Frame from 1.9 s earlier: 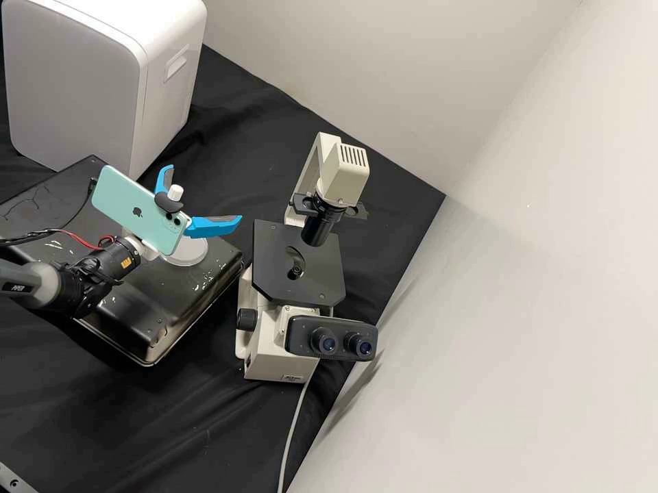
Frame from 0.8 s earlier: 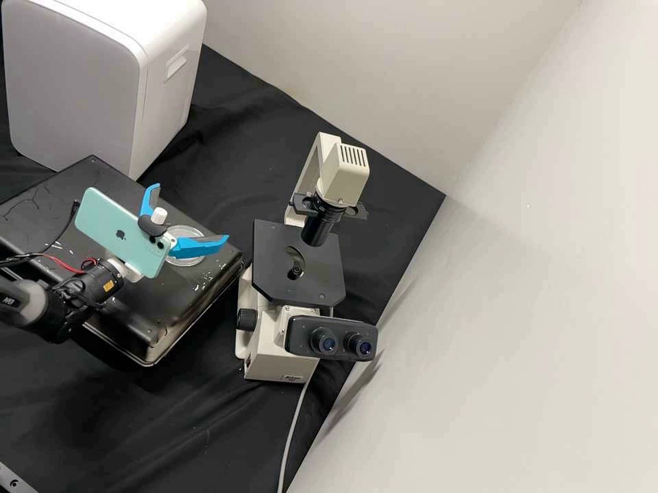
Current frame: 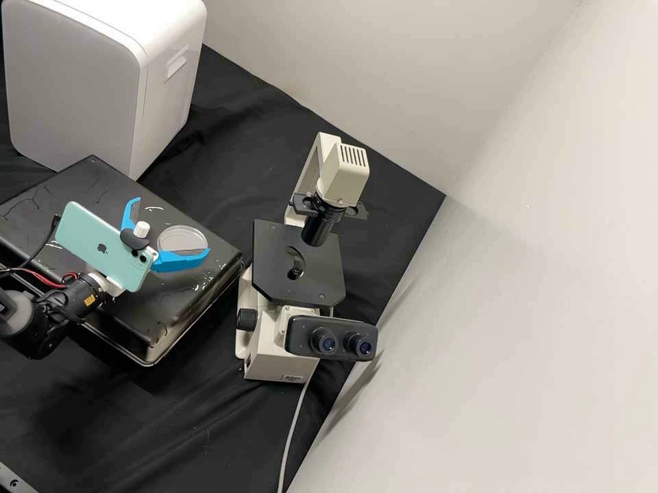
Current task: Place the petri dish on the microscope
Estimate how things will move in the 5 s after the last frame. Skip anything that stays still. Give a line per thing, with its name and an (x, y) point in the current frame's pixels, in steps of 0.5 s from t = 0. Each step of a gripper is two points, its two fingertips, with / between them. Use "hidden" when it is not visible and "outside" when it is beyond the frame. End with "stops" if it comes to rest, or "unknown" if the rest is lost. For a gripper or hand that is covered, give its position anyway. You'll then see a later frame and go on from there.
clear petri dish: (182, 245) (182, 245) (183, 245) (186, 245) (188, 244) (191, 246) (197, 249) (200, 250) (199, 252) (197, 261) (201, 259)
blue two-finger gripper: (140, 198)/(210, 250) (143, 210)/(211, 261) (159, 217)/(224, 266) (166, 214)/(230, 267) (170, 214)/(233, 266) (175, 215)/(230, 262) (185, 218)/(230, 259) (190, 220)/(233, 258) (190, 222)/(231, 261) (189, 230)/(230, 272) (194, 225)/(236, 271)

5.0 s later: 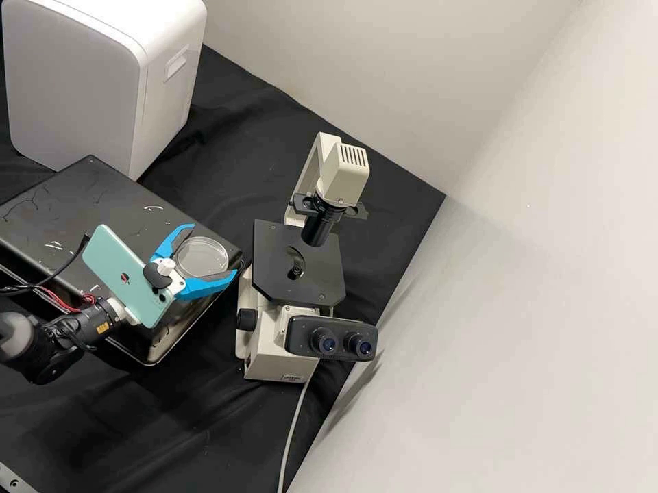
clear petri dish: (202, 259) (207, 260) (224, 256) (242, 252) (257, 258) (278, 257) (288, 254) (290, 254) (288, 253) (288, 253) (286, 247)
blue two-finger gripper: (194, 225)/(236, 271) (200, 226)/(242, 273) (218, 222)/(258, 269) (236, 219)/(274, 264) (252, 226)/(290, 271) (273, 224)/(308, 269) (284, 222)/(318, 266) (285, 221)/(318, 265) (284, 221)/(317, 264) (284, 222)/(315, 264) (280, 215)/(312, 257)

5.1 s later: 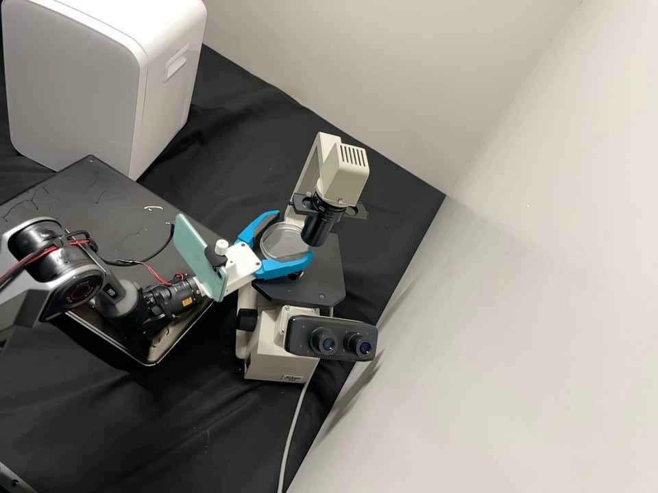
blue two-finger gripper: (279, 212)/(311, 254) (277, 210)/(311, 251) (276, 209)/(310, 249) (274, 208)/(309, 248) (274, 208)/(309, 248) (269, 207)/(312, 251) (263, 209)/(310, 257) (257, 213)/(308, 263) (251, 217)/(303, 272) (244, 224)/(296, 283) (225, 241)/(275, 304)

